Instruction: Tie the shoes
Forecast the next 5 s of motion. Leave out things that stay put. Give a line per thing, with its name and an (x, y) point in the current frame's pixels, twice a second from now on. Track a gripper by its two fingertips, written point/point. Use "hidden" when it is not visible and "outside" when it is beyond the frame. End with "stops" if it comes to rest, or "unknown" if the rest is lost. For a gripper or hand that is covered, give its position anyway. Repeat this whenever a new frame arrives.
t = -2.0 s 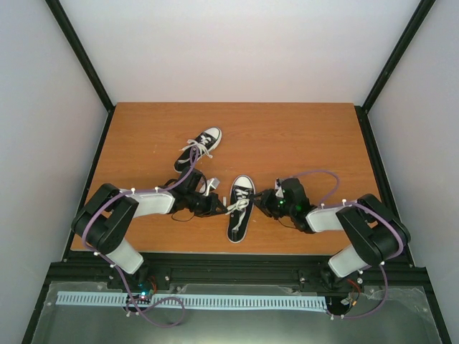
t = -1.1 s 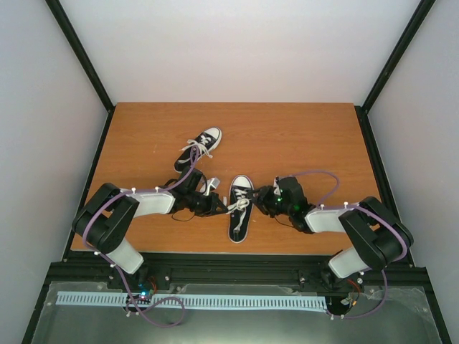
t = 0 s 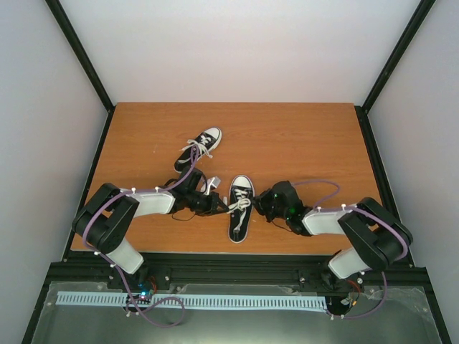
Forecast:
white shoelace: (240, 205) (243, 204) (246, 205) (248, 206) (248, 206) (249, 206) (249, 207) (250, 207) (250, 207) (251, 204) (253, 202)
robot's left gripper: (228, 209)/(228, 209) (230, 204)/(230, 204) (232, 201)/(232, 201) (233, 200)/(235, 200) (226, 189)/(235, 190) (213, 202)/(227, 201) (190, 189)/(212, 185) (189, 193)/(211, 188) (188, 193)/(210, 188) (209, 185)/(227, 185) (242, 194)/(254, 201)
robot's right gripper: (251, 199)/(251, 199) (266, 199)/(266, 199) (276, 206)/(276, 207) (282, 205)/(288, 213) (273, 196)/(287, 206) (244, 188)/(258, 188) (225, 196)/(236, 190) (227, 196)/(233, 191) (232, 194)/(232, 194) (276, 182)/(277, 182) (290, 184)/(290, 184)

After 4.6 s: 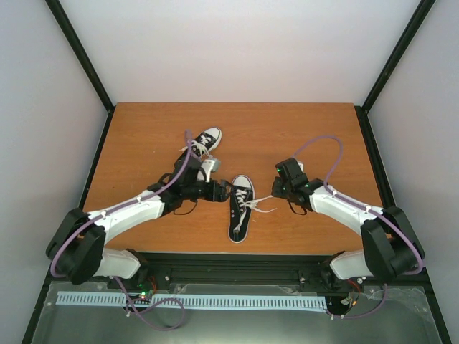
white shoelace: (251, 204) (253, 202) (255, 200) (256, 198) (251, 198) (249, 200) (244, 202) (244, 202) (249, 199) (256, 195) (259, 199)
robot's left gripper: (221, 187)/(237, 190) (243, 194)/(256, 202) (245, 196)/(258, 204) (253, 200)/(254, 200) (236, 195)/(236, 195) (229, 198)/(230, 198) (234, 200)/(234, 200) (234, 199)/(234, 199) (226, 193)/(230, 193) (233, 194)/(242, 199) (241, 198)/(245, 199)
robot's right gripper: (281, 186)/(282, 187) (292, 181)/(293, 181) (293, 172)/(293, 172) (289, 172)/(290, 172) (287, 176)/(287, 176) (282, 181)/(295, 186) (245, 205)/(254, 203) (246, 204)/(246, 204) (267, 191)/(268, 190) (284, 176)/(285, 176) (301, 202)/(301, 203)

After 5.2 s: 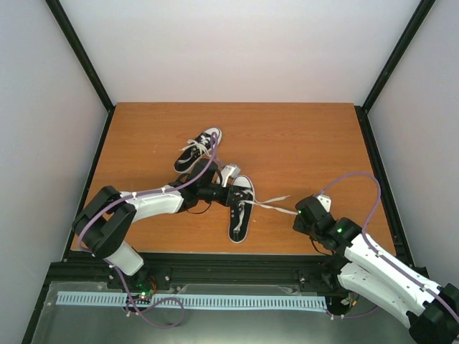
white shoelace: (261, 203) (260, 202) (260, 203) (260, 203) (260, 203) (260, 202) (260, 201) (259, 197) (259, 206) (262, 214) (262, 214)
robot's left gripper: (246, 196)/(246, 197) (248, 200)/(249, 200) (245, 199)/(245, 199) (243, 200)/(243, 201) (243, 202)/(244, 202) (243, 202)/(244, 203) (234, 194)/(243, 199) (239, 194)/(249, 199) (227, 182)/(241, 188) (201, 153)/(224, 156) (190, 148)/(216, 156)
robot's right gripper: (303, 218)/(304, 219) (289, 212)/(298, 215) (273, 196)/(290, 200) (273, 189)/(290, 197) (269, 188)/(283, 197) (274, 189)/(274, 189) (276, 167)/(277, 167) (275, 139)/(276, 139) (293, 197)/(293, 197) (286, 225)/(303, 234) (285, 219)/(304, 223)

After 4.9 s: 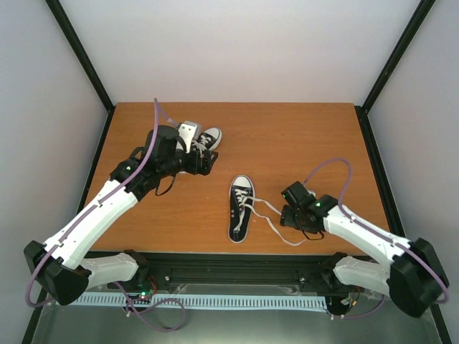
white shoelace: (262, 214) (262, 214) (261, 211) (259, 205) (256, 209) (250, 216) stops
robot's left gripper: (191, 147)/(217, 155) (189, 150)/(215, 159) (200, 158)/(224, 165) (230, 178)/(243, 183) (215, 172)/(229, 172) (207, 181)/(223, 180) (226, 206)/(237, 209) (229, 208)/(238, 212) (235, 206)/(240, 210) (234, 209)/(240, 213) (238, 211)/(239, 212)
robot's right gripper: (285, 219)/(305, 224) (282, 218)/(297, 219) (289, 213)/(289, 213) (286, 164)/(286, 164) (258, 165)/(258, 165) (202, 225)/(208, 219) (240, 185)/(259, 180) (266, 193)/(284, 196) (271, 206)/(289, 210) (273, 214)/(291, 218) (272, 221)/(288, 224)

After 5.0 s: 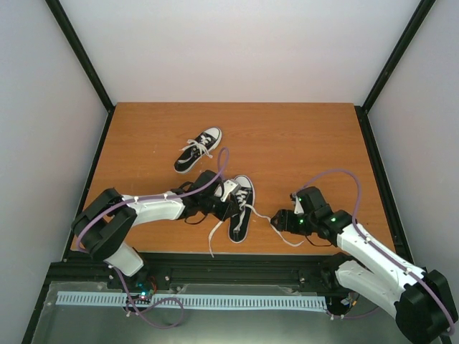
white shoelace: (247, 216) (247, 215) (247, 214) (240, 206) (235, 202) (235, 205) (234, 208) stops
robot's left gripper: (238, 211)/(239, 211) (239, 204)/(239, 204) (239, 202)/(239, 202) (238, 203)/(238, 203) (238, 203)/(238, 203) (235, 201)/(235, 201) (235, 202)/(235, 202) (235, 203)/(235, 203) (235, 204)/(235, 204) (222, 193)/(234, 197) (219, 195)/(229, 199)
robot's right gripper: (272, 221)/(288, 225) (273, 233)/(288, 234) (281, 233)/(281, 233) (266, 178)/(267, 178) (218, 166)/(228, 165) (245, 181)/(257, 180) (236, 199)/(247, 204) (235, 196)/(241, 202) (236, 199)/(237, 200) (243, 199)/(244, 199) (246, 201)/(246, 202)

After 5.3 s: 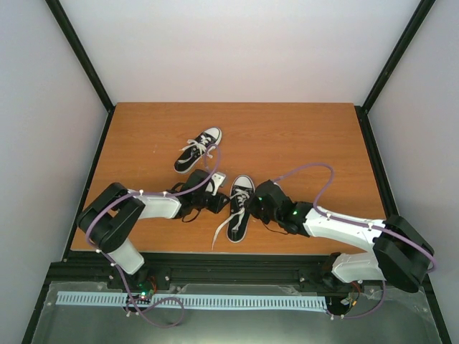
white shoelace: (234, 210) (232, 209) (232, 212) (237, 219) stops
robot's left gripper: (224, 198)/(229, 201) (224, 198)/(224, 198) (220, 209)/(220, 209) (247, 225)/(253, 227) (231, 198)/(238, 200) (238, 200)/(243, 200) (242, 200)/(242, 200) (237, 201)/(237, 201) stops
robot's right gripper: (245, 202)/(246, 202) (246, 202)/(247, 203) (241, 195)/(241, 195) (244, 192)/(244, 192) (241, 191)/(242, 191) (240, 192)/(241, 192) (241, 192)/(241, 192) (244, 193)/(262, 196) (245, 228)/(254, 226) (247, 231)/(253, 229) (250, 226)/(250, 226)

